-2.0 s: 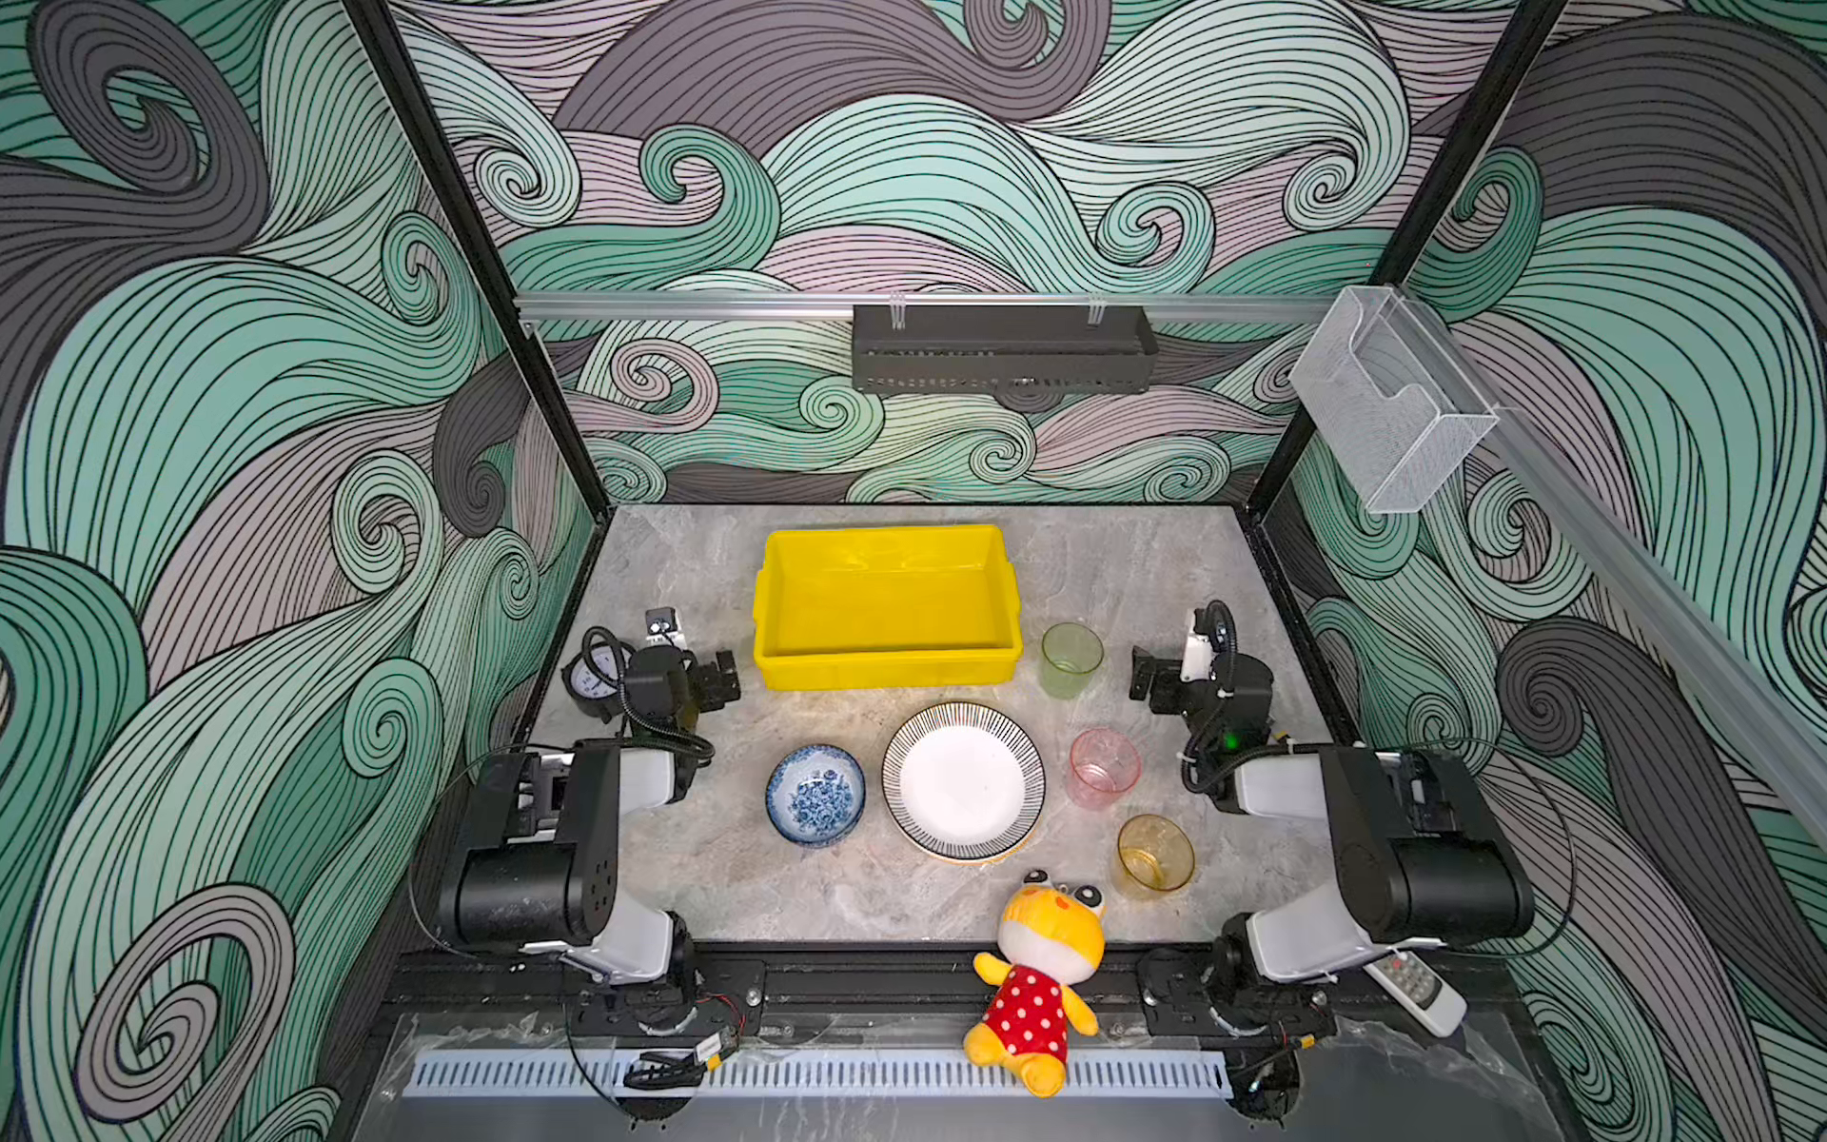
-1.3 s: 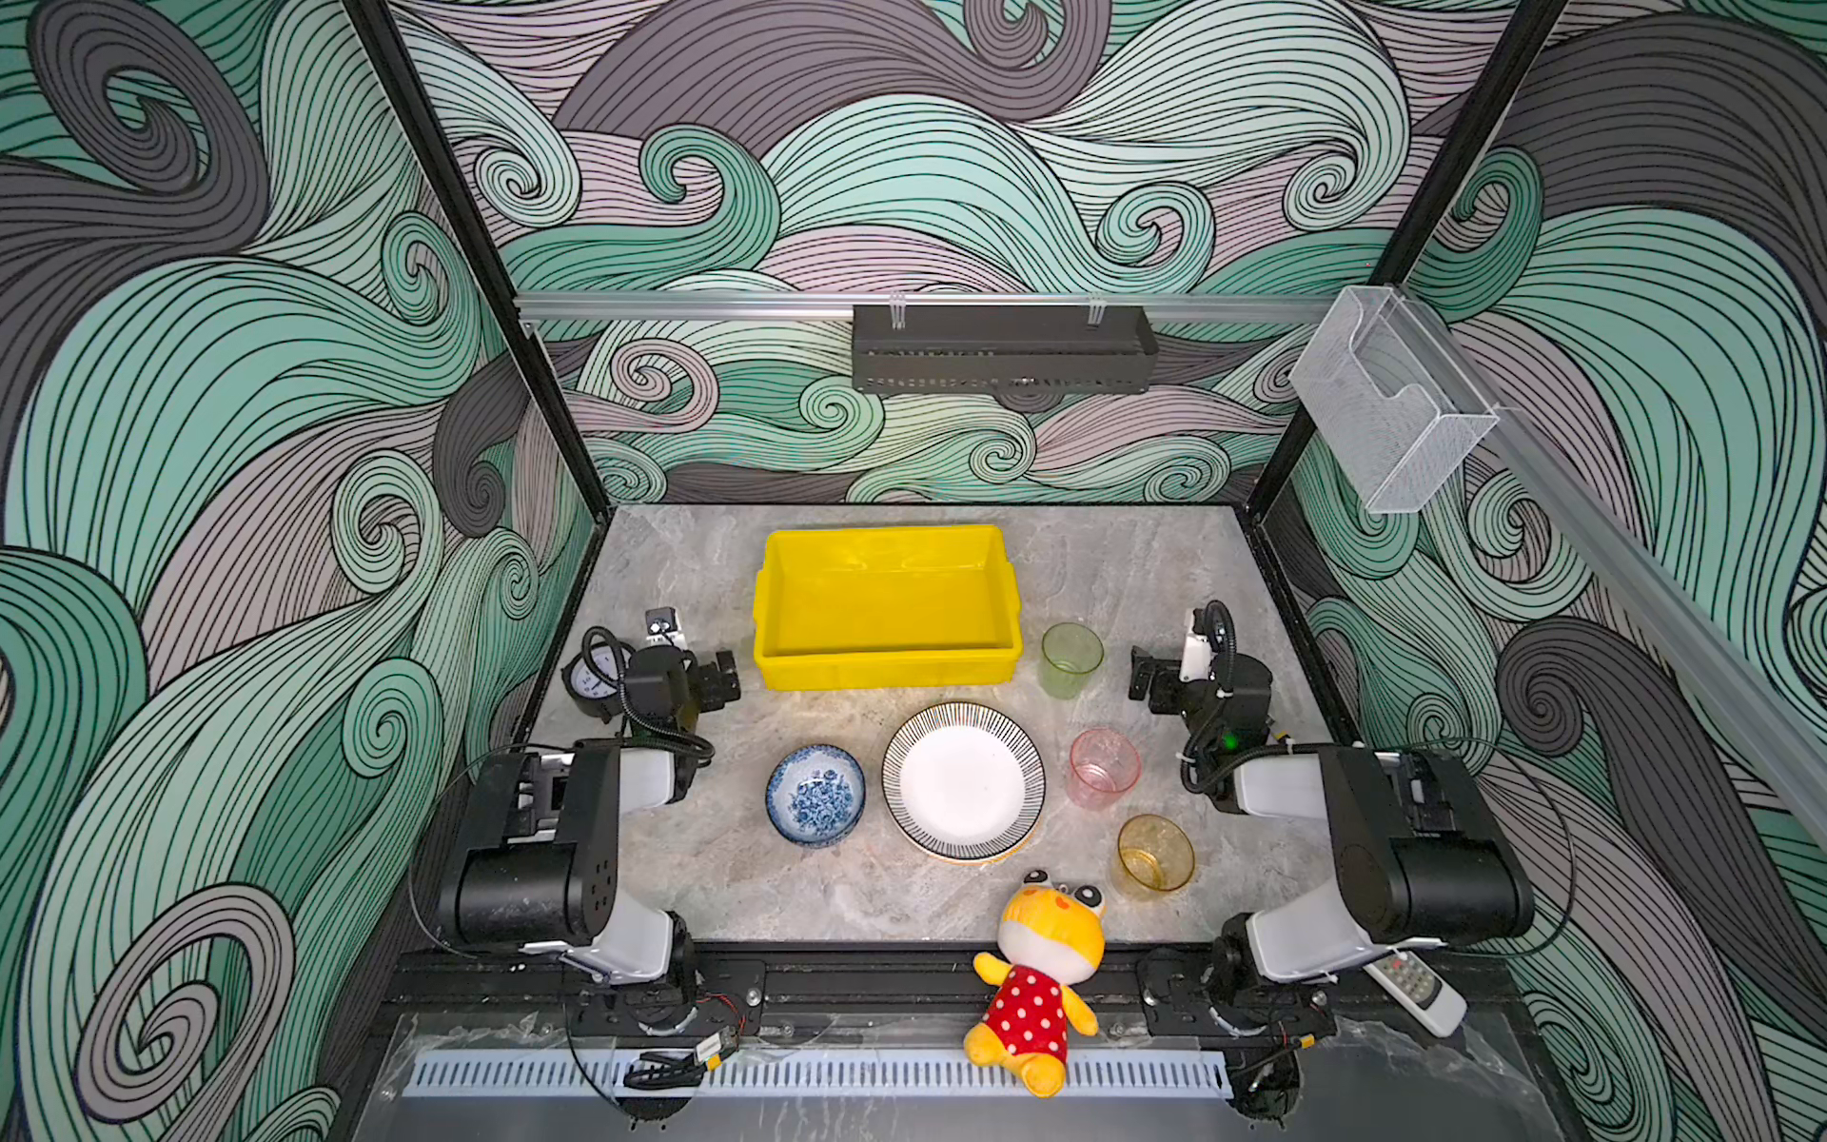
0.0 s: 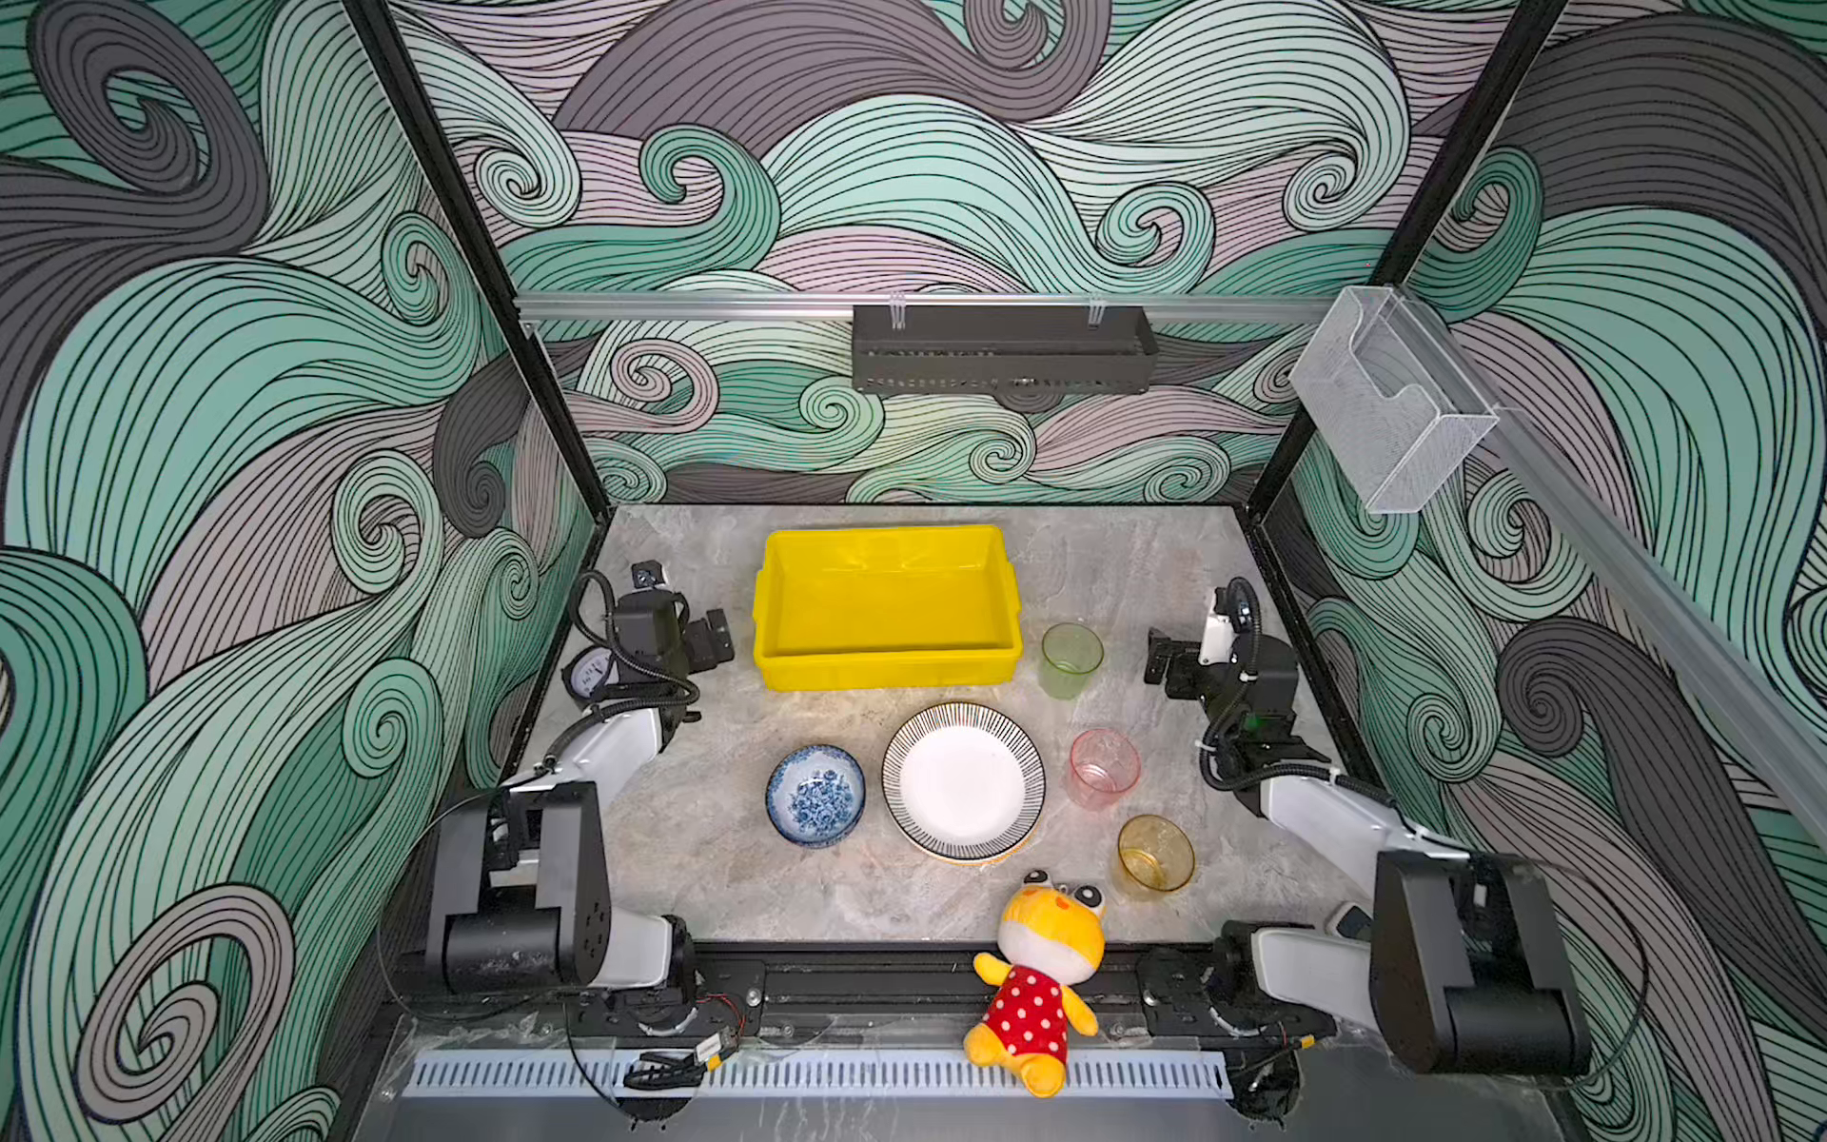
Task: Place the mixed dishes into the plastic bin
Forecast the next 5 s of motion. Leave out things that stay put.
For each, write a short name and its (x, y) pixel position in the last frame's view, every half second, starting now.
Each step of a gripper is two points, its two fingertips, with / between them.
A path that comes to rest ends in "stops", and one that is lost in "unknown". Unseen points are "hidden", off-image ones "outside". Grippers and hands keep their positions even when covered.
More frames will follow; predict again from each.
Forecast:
robot's left gripper: (647, 635)/(713, 619) (653, 629)/(716, 609) (720, 616)/(786, 609) (790, 637)/(853, 643) (834, 668)/(892, 682) (847, 684)/(901, 700) (869, 707)/(918, 721) (876, 716)/(924, 729) (879, 723)/(924, 736) (880, 729)/(925, 741) (880, 739)/(920, 749)
robot's right gripper: (1151, 632)/(1221, 635) (1173, 601)/(1250, 609) (1135, 632)/(1208, 641) (1064, 675)/(1125, 673) (1001, 719)/(1051, 707) (1008, 724)/(1035, 718) (1013, 729)/(1032, 725) (1026, 738)/(1041, 736) (1030, 746)/(1040, 745) stops

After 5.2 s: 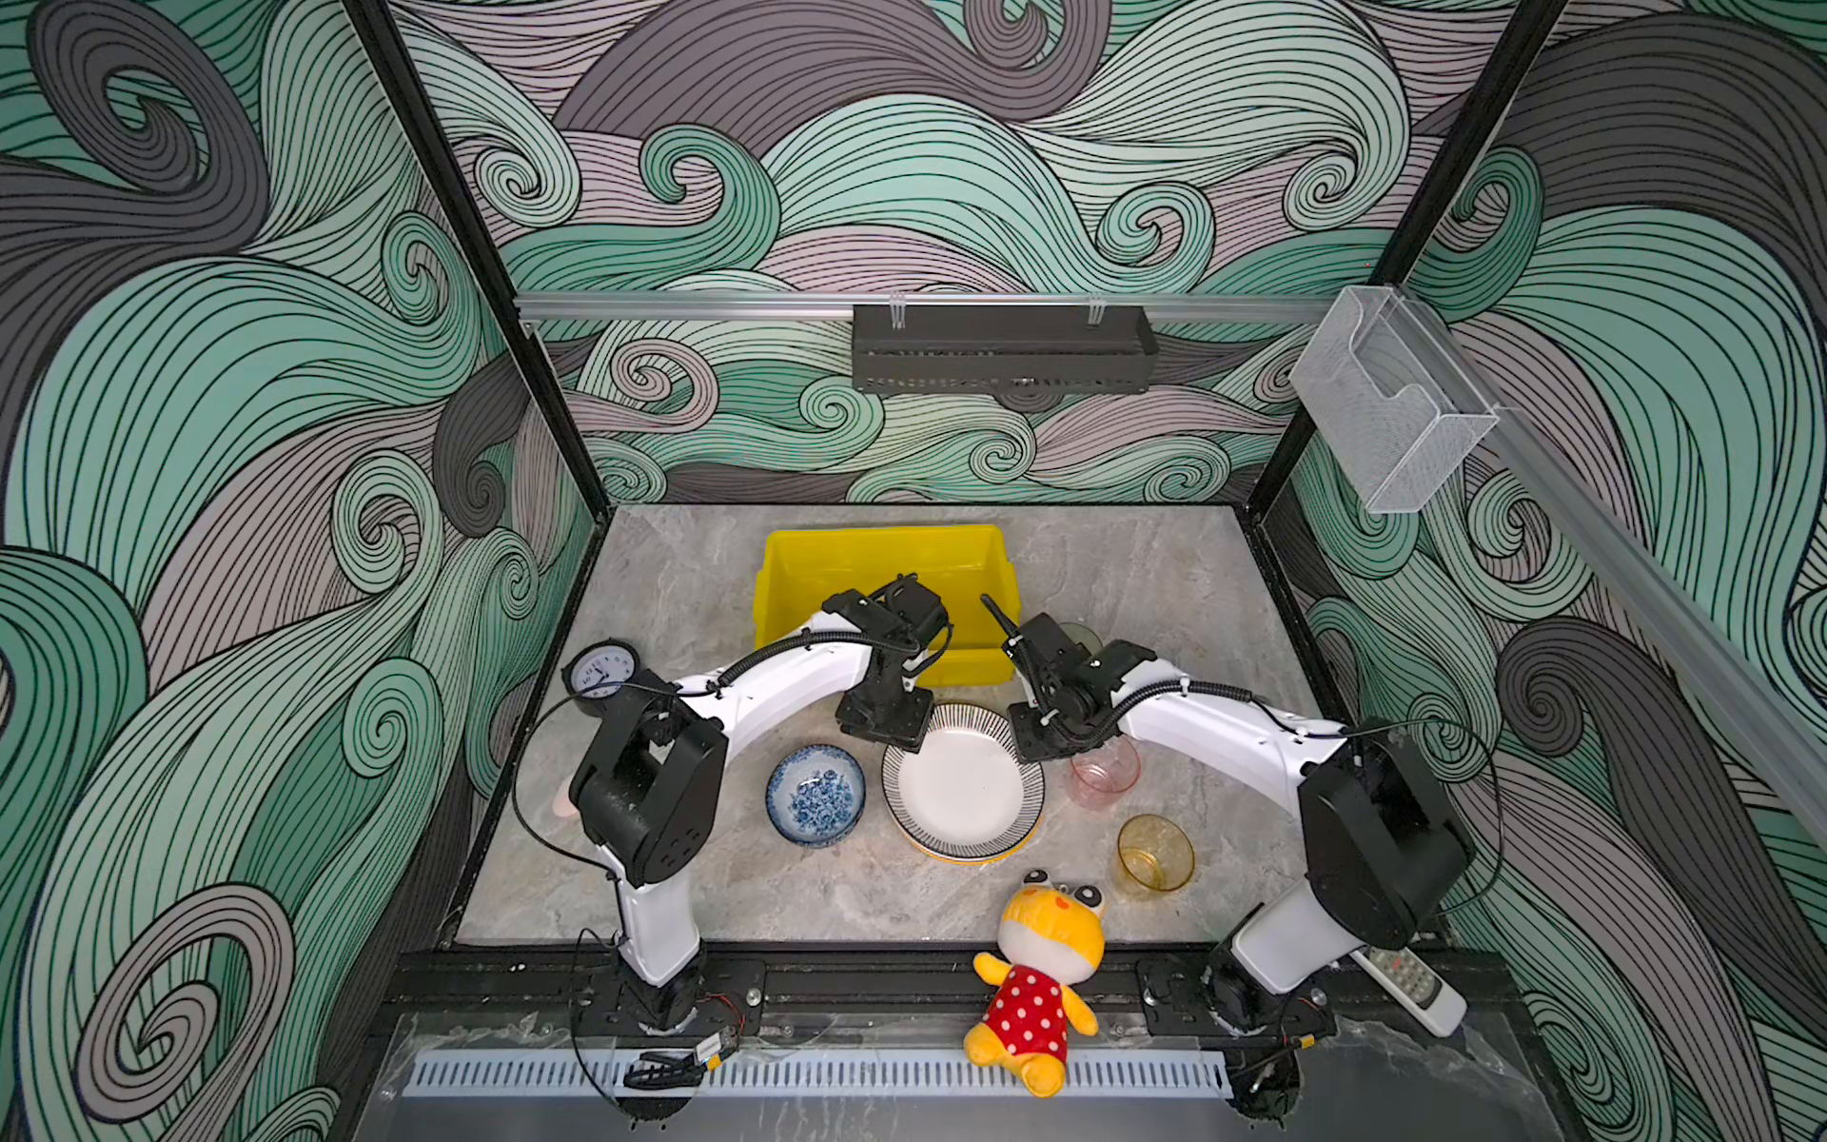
white plate with striped rim: (962, 779) (960, 779) (957, 779) (956, 779) (962, 779) (963, 778) (959, 771) (955, 762) (952, 752) (946, 741) (940, 714)
robot's left gripper: (879, 741)/(917, 751) (882, 752)/(918, 761) (887, 756)/(919, 762) (888, 759)/(911, 763) (894, 761)/(901, 761) (898, 757)/(902, 757) (897, 746)/(899, 746) (884, 748)/(886, 748) (886, 729)/(888, 730) (880, 723)/(882, 723) (876, 693)/(878, 693)
robot's right gripper: (1031, 747)/(1032, 747) (1029, 748)/(1030, 748) (1026, 755)/(1027, 754) (1025, 757)/(1026, 757) (1028, 759)/(1029, 759) (1024, 766)/(1026, 766) (1019, 741)/(1028, 740) (1018, 724)/(1037, 723) (1021, 708)/(1047, 707) (1032, 687)/(1062, 686) (1039, 670)/(1072, 669)

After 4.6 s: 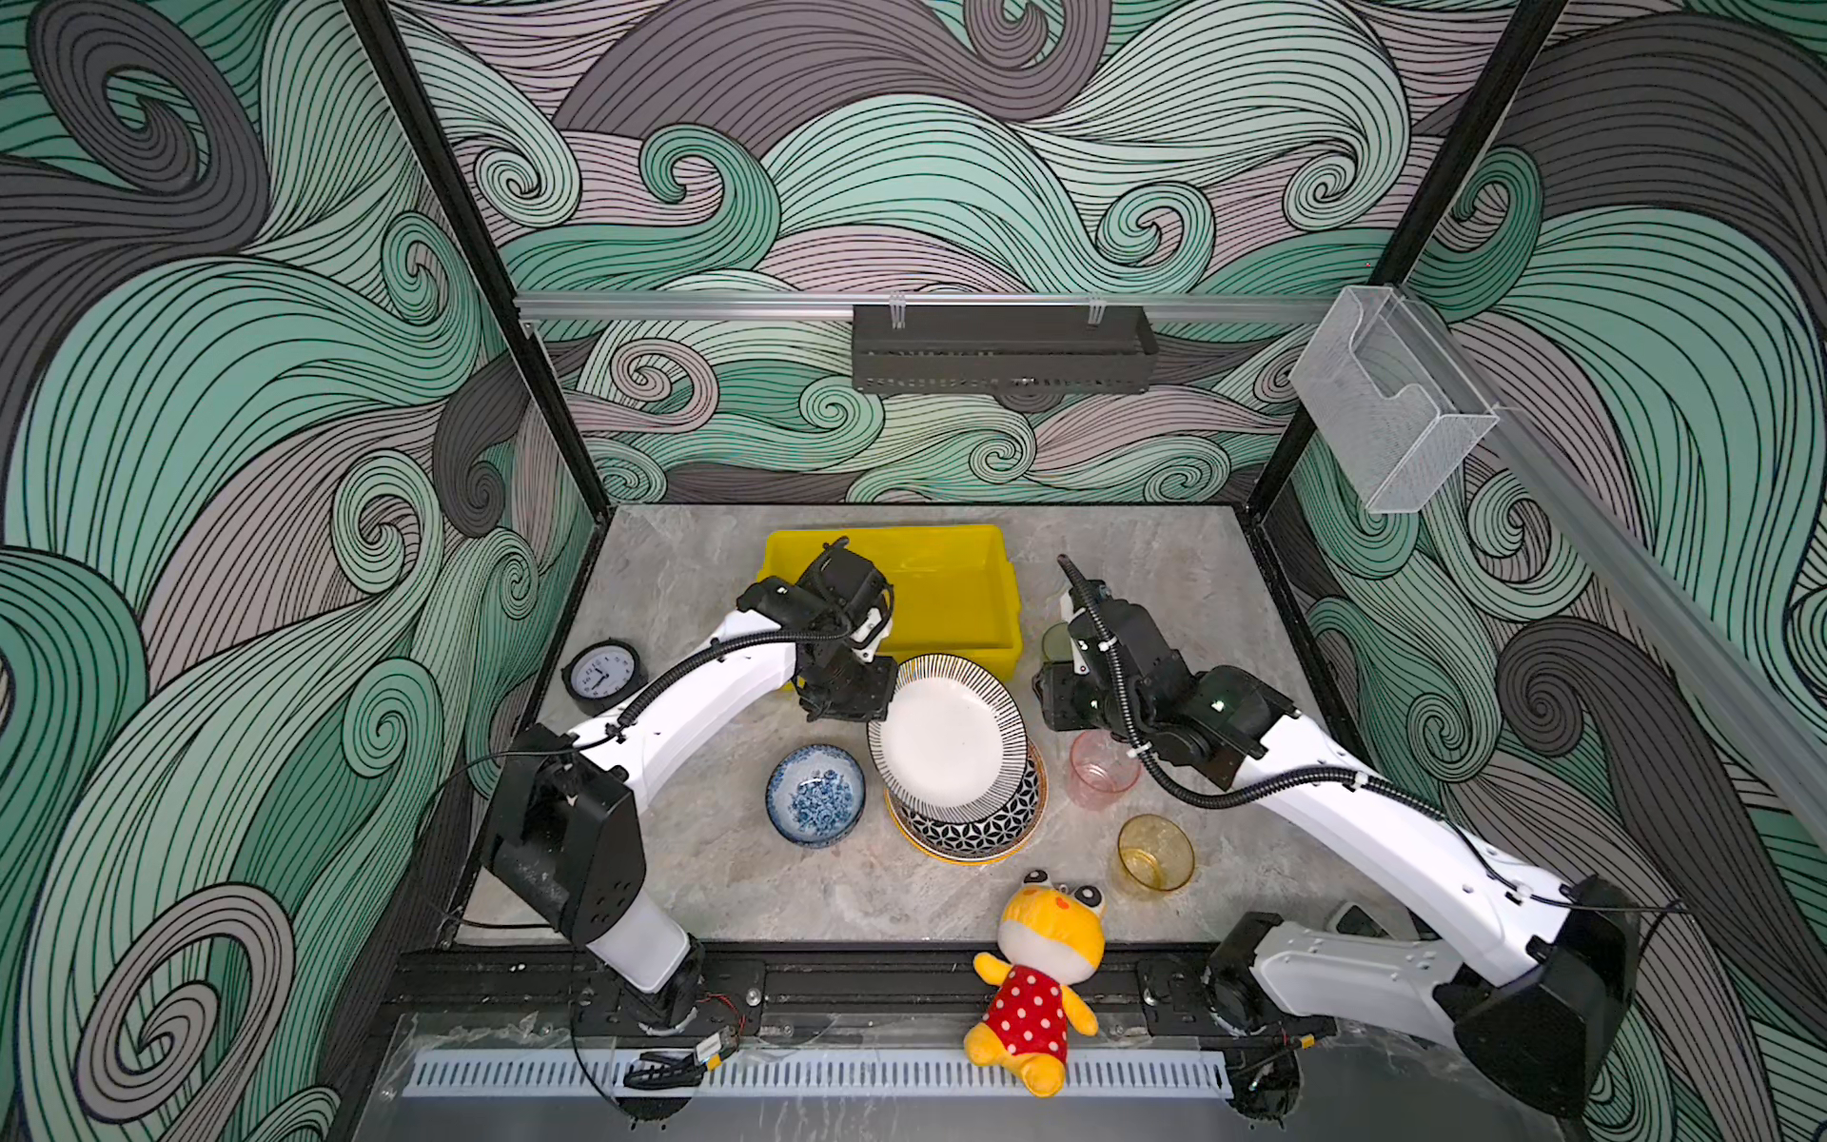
white plate with striped rim: (945, 737) (939, 708) (922, 674) (901, 639) (882, 607) (870, 588) (861, 578) (859, 583) (859, 597) stops
robot's left gripper: (880, 716)/(882, 716) (873, 689)/(875, 689) (855, 662)/(857, 662) (842, 633)/(844, 632) (813, 601)/(815, 601) (803, 595)/(805, 595) (803, 587)/(805, 586) (803, 589)/(804, 588) (803, 602)/(805, 601) (804, 621)/(805, 621) (806, 624)/(808, 623)
robot's right gripper: (1033, 684)/(1064, 682) (1039, 667)/(1073, 665) (1037, 661)/(1071, 658) (1031, 655)/(1065, 652) (1015, 640)/(1049, 636) (1010, 633)/(1044, 629) stops

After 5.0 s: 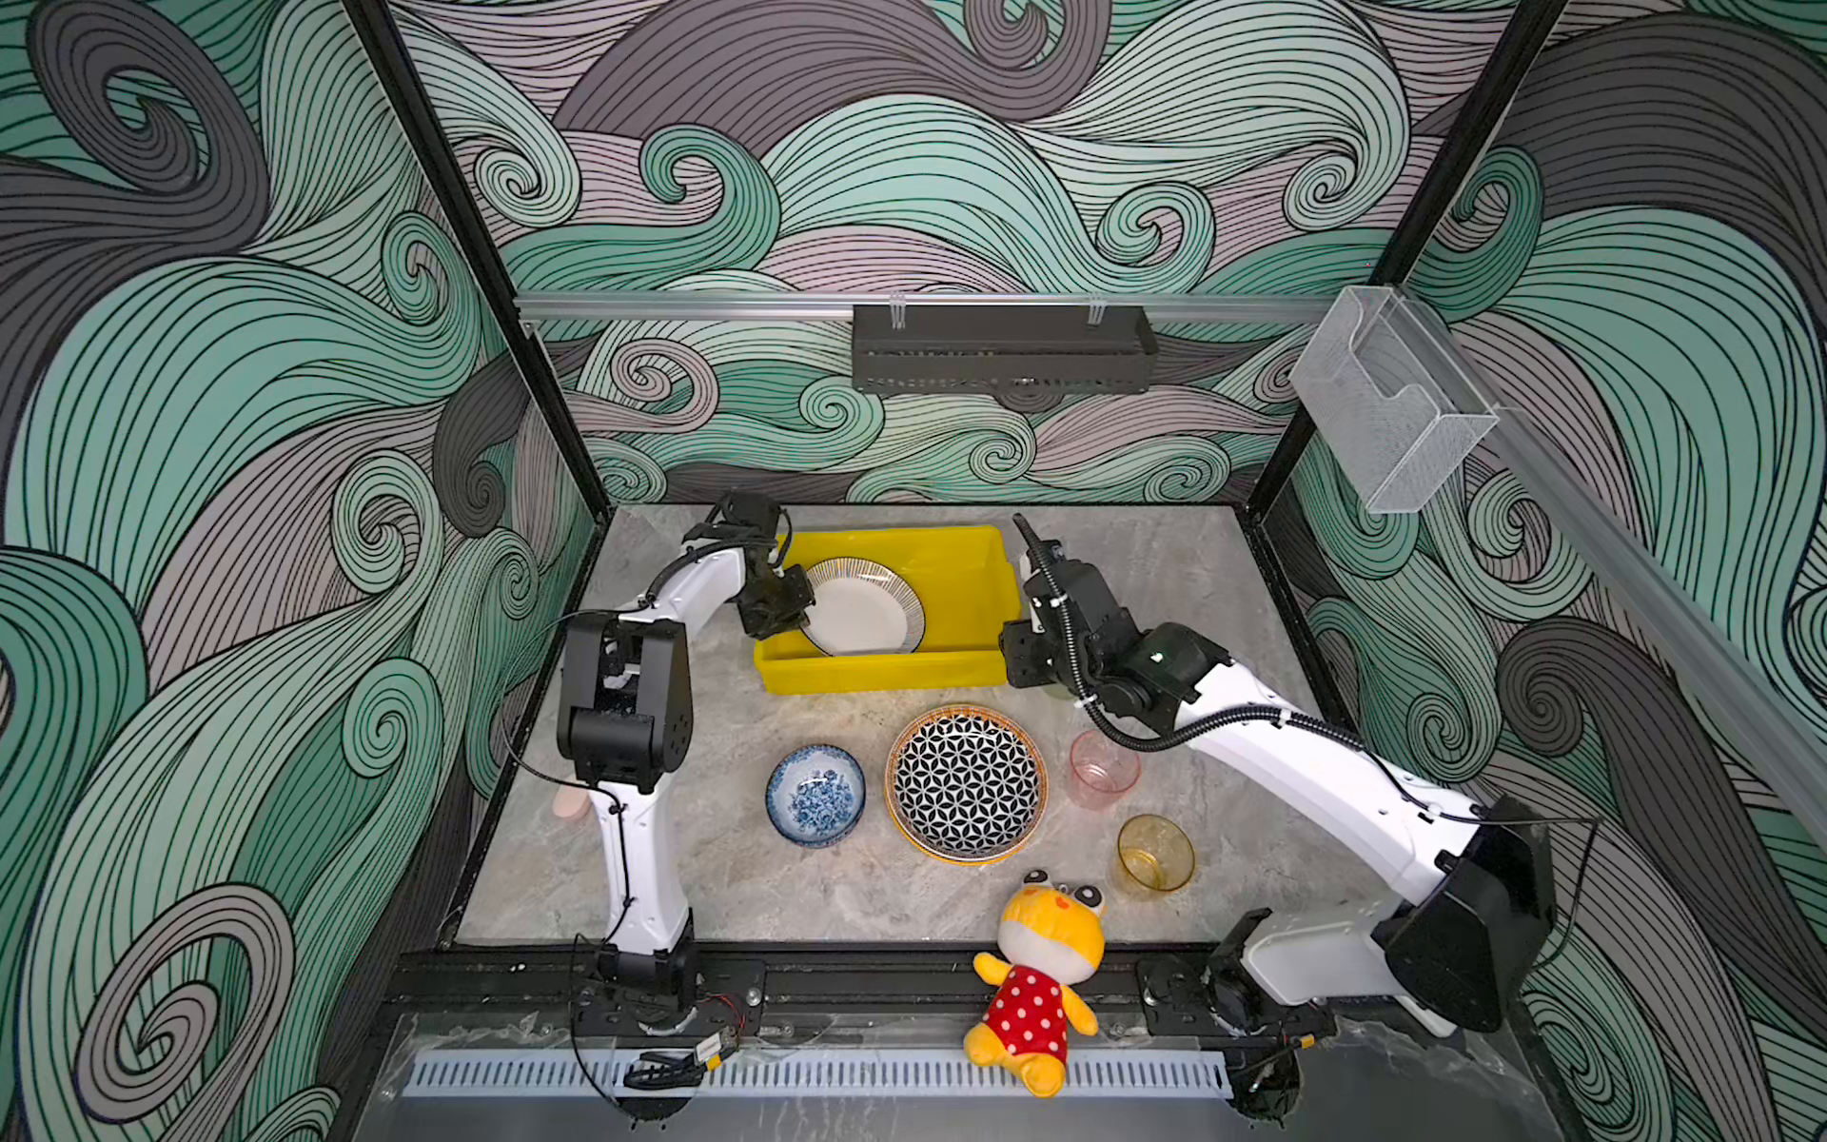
robot's left gripper: (806, 625)/(808, 624) (804, 632)/(808, 630) (803, 634)/(808, 632) (801, 635)/(807, 632) (801, 633)/(808, 630) (799, 634)/(806, 631) (796, 637)/(805, 634) (798, 640)/(807, 637) (800, 632)/(809, 630) (807, 610)/(818, 608) (830, 642)/(843, 641)
robot's right gripper: (1000, 641)/(1033, 637) (1000, 639)/(1033, 637) (998, 643)/(1030, 640) (997, 644)/(1031, 642) (995, 649)/(1029, 646) (995, 653)/(1029, 650) (997, 661)/(1031, 657) (1000, 672)/(1035, 668) (1005, 682)/(1040, 678) (1009, 706)/(1044, 702) (1016, 730)/(1050, 725)

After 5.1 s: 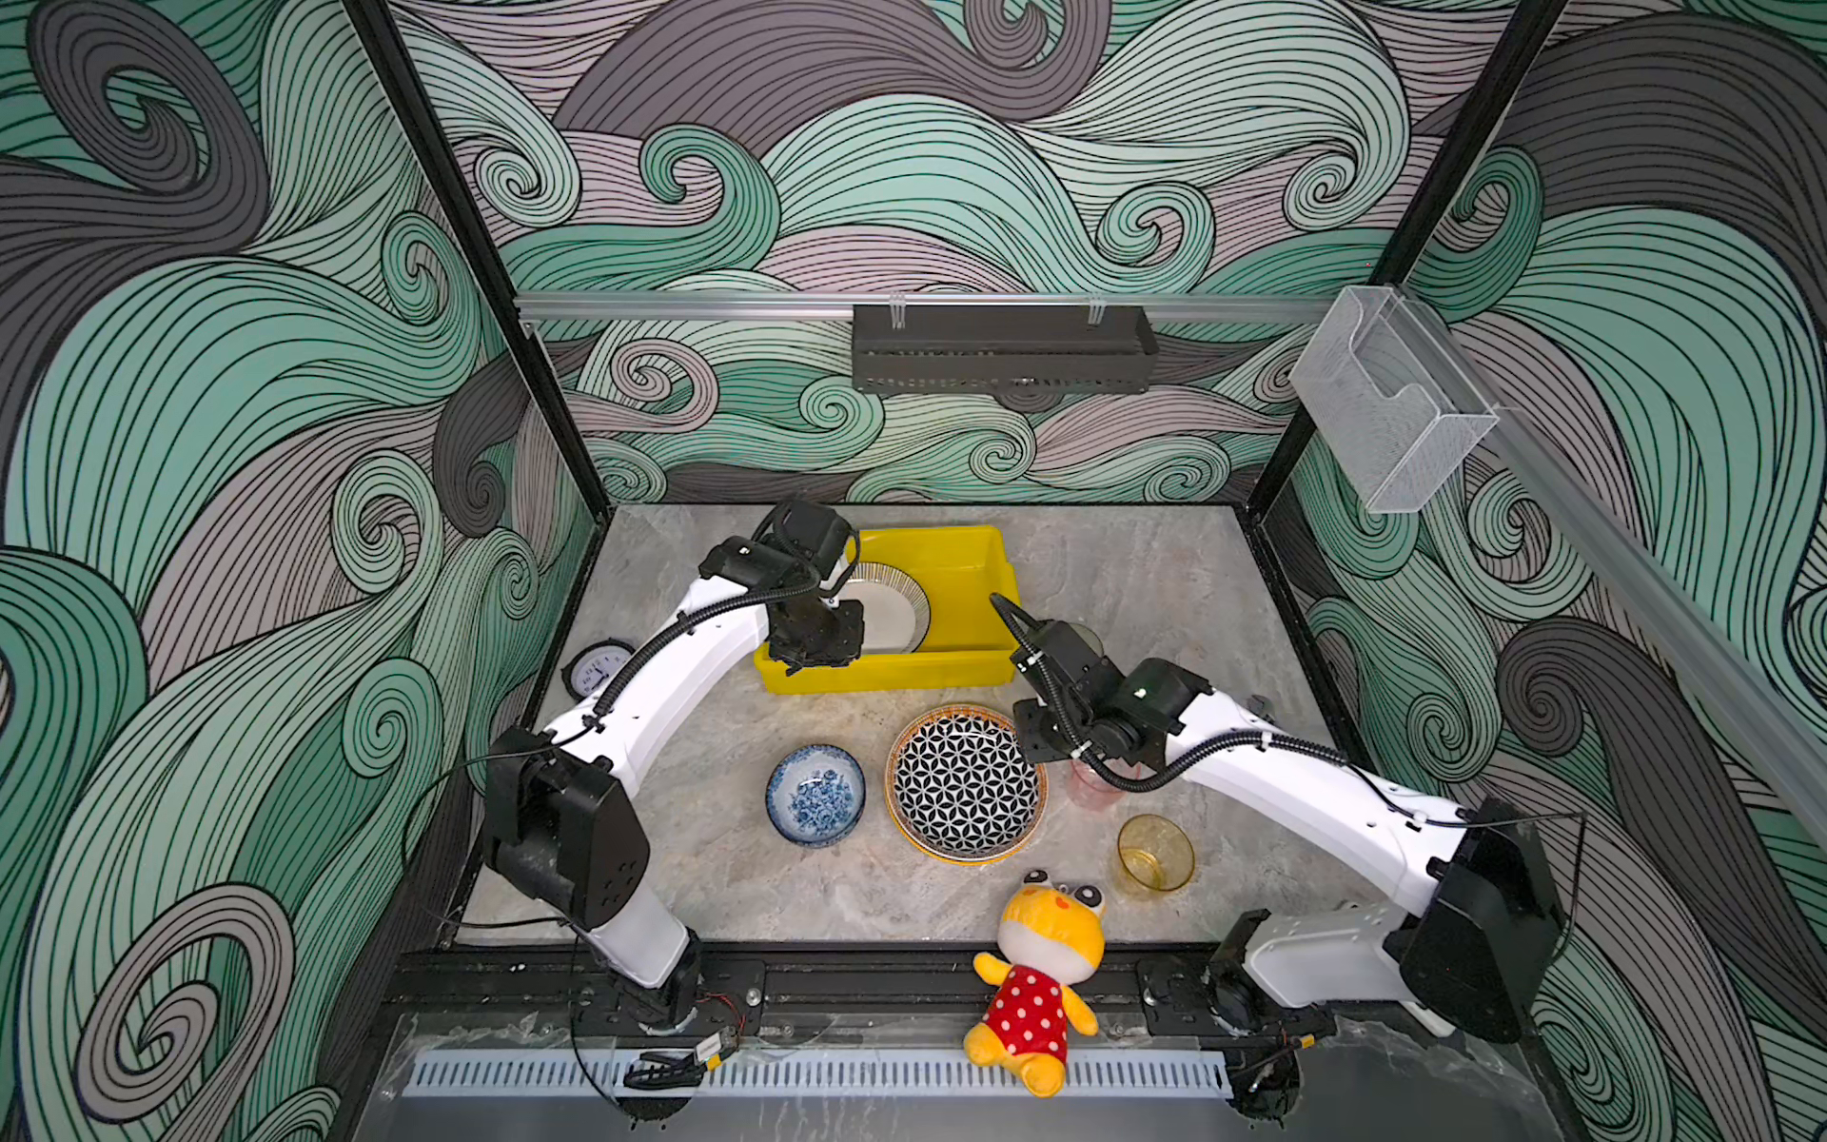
robot's left gripper: (838, 656)/(851, 655) (869, 698)/(884, 699) (880, 717)/(894, 719) (884, 729)/(899, 732) (882, 739)/(898, 741) (884, 750)/(899, 752) (880, 760)/(896, 763) stops

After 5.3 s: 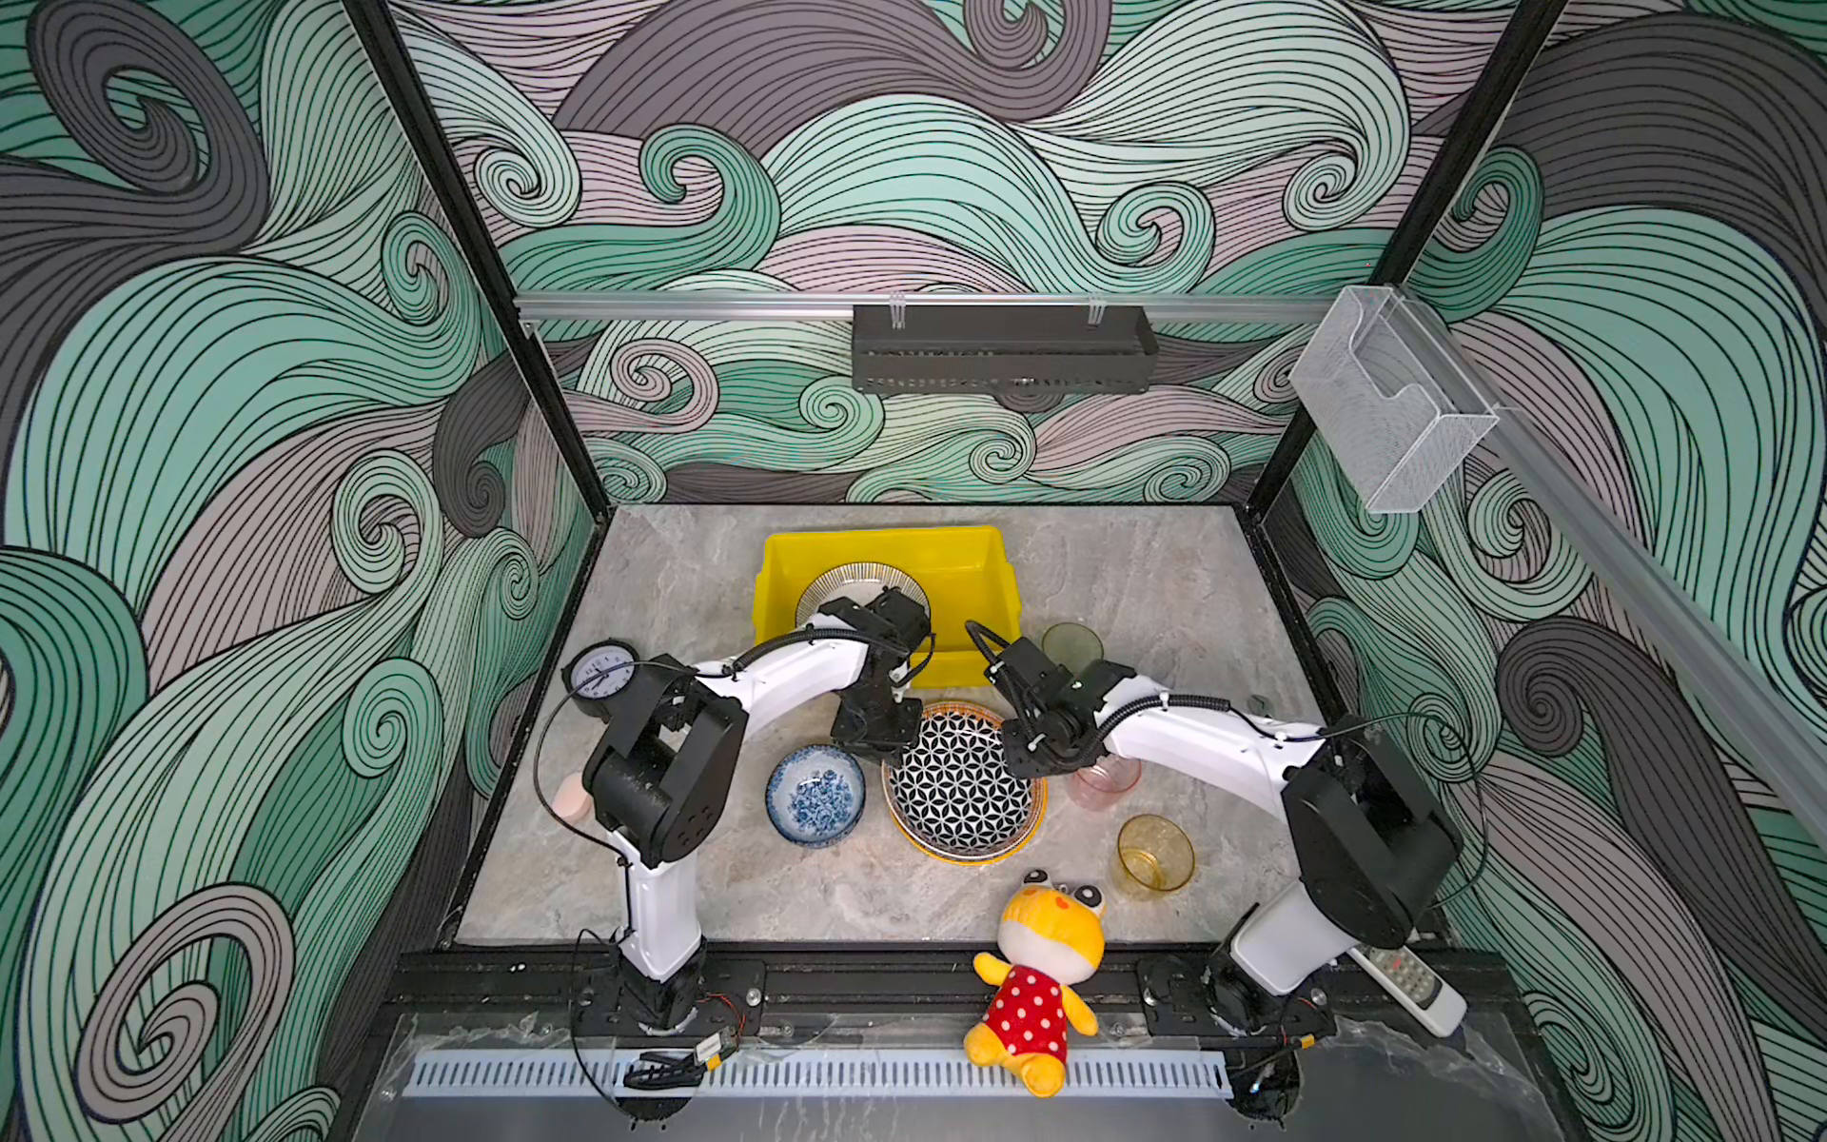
black patterned plate with orange rim: (962, 779) (960, 774) (952, 764) (946, 751) (942, 737) (937, 719) (925, 690) (912, 660) (902, 639) (896, 627) (894, 617)
robot's left gripper: (890, 766)/(897, 767) (893, 757)/(897, 757) (890, 746)/(892, 747) (878, 742)/(880, 742) (875, 729)/(876, 729) (870, 705)/(871, 705) (855, 670)/(857, 670) (846, 645)/(847, 644) (831, 638)/(832, 638) (828, 627)/(830, 627) (822, 616)/(823, 616)
robot's right gripper: (1025, 762)/(1034, 761) (1009, 757)/(1032, 754) (1005, 731)/(1034, 728) (1011, 716)/(1042, 713) (1016, 709)/(1050, 706) stops

